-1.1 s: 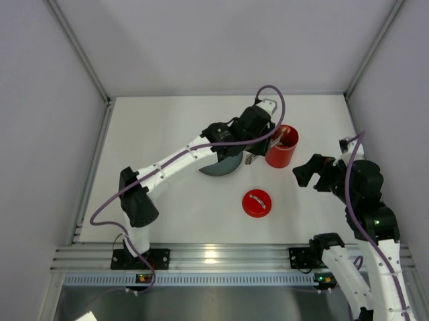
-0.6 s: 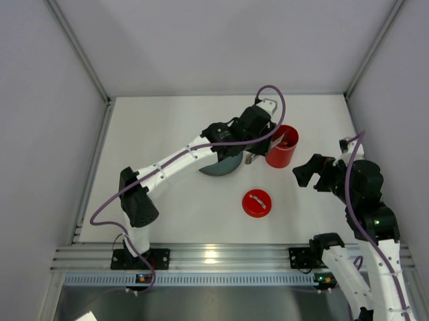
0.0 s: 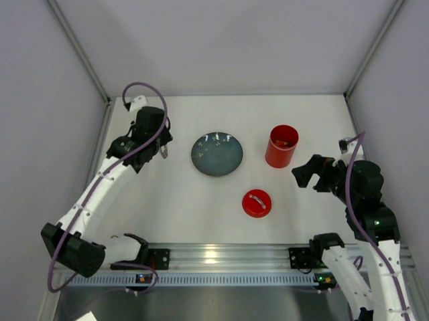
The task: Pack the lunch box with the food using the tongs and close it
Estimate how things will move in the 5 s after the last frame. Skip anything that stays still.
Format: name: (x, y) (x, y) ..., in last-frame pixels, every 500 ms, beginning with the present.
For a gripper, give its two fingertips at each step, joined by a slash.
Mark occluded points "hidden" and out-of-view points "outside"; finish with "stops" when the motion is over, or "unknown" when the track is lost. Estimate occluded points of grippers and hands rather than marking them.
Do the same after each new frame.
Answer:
metal tongs: (160, 134) (157, 166) (168, 173) stops
red lid with metal handle: (257, 203) (257, 203) (257, 203) (257, 203) (257, 203) (256, 201) (254, 176) (274, 119) (284, 128) (286, 133) (286, 134)
robot's left gripper: (156, 137)/(166, 132) (152, 174)/(164, 166) (160, 185)/(173, 175) (161, 167)/(174, 156) (160, 153)/(173, 142) (160, 153)/(173, 143) (158, 152)/(172, 142) (159, 149)/(173, 140) stops
robot's right gripper: (294, 169)/(317, 170) (290, 172)/(312, 173) (284, 176)/(305, 178) (265, 184)/(285, 183) (256, 198)/(269, 194) (255, 199)/(259, 197) (251, 174)/(252, 174) (278, 114)/(279, 114) (285, 127)/(286, 127) (285, 133)/(286, 133) (286, 133)/(287, 133)

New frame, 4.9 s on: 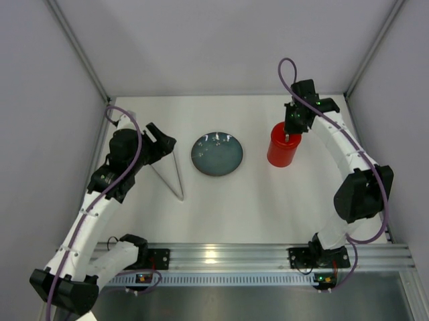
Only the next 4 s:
robot's left gripper: (159, 148)/(174, 140) (159, 148)/(174, 140) (159, 148)/(174, 140) (159, 149)/(174, 140) (159, 149)/(174, 140) (159, 149)/(174, 140) (159, 148)/(174, 140) (158, 136)/(176, 128) (163, 133)/(183, 127)
robot's right gripper: (286, 133)/(287, 133) (287, 132)/(288, 132) (287, 132)/(288, 132) (286, 128)/(287, 128) (283, 124)/(291, 125) (281, 125)/(291, 125) (281, 126)/(294, 126) (283, 121)/(310, 123) (288, 146)/(313, 143)

